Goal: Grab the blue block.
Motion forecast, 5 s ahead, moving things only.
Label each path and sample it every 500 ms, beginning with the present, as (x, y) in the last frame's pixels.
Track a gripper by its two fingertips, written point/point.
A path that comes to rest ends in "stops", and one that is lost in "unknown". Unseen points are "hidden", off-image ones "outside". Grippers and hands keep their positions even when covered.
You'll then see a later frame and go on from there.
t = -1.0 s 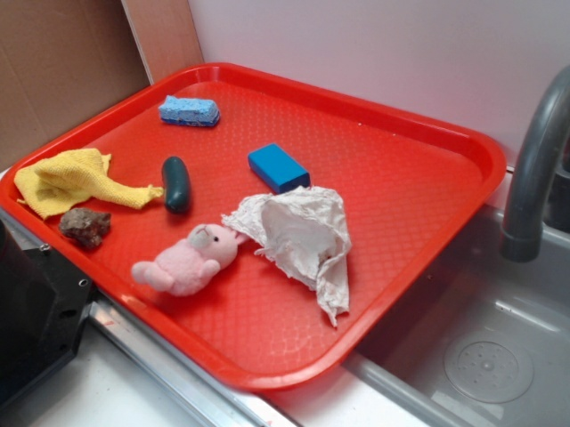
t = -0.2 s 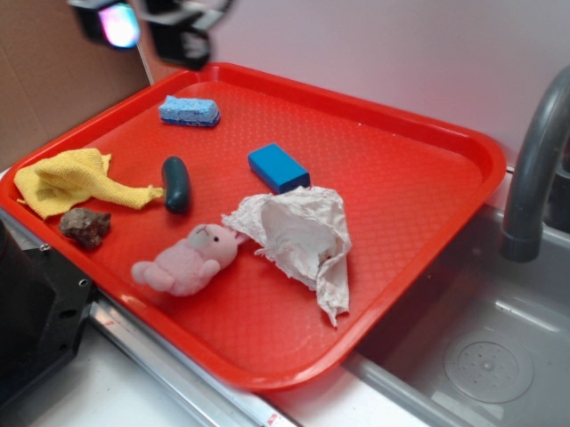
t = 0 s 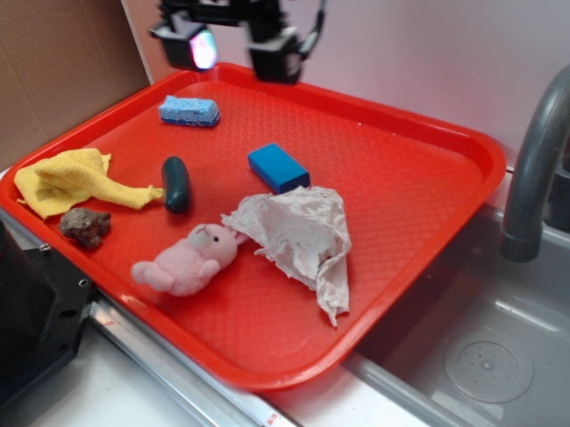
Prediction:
blue block: (279, 168) (279, 168) (268, 172) (231, 189) (150, 238) (150, 238) (150, 238) (149, 238) (149, 238) (139, 206) (133, 187)
dark green toy cucumber: (176, 184) (176, 184) (176, 185) (171, 190) (147, 205) (147, 205) (147, 205) (148, 205) (150, 206) (154, 204) (156, 204)
pink plush bunny: (189, 262) (189, 262) (189, 262) (189, 262) (189, 262) (189, 262) (189, 262) (189, 263) (189, 264) (196, 260) (200, 257)
robot's right gripper: (206, 81)/(272, 91) (219, 137)/(289, 125) (236, 187)/(302, 173) (239, 207)/(300, 197) (219, 149)/(261, 155) (219, 94)/(257, 117) (128, 159)/(171, 190) (85, 201)/(127, 234) (131, 230)/(166, 264) (144, 252)/(165, 271) (116, 143)/(138, 158)

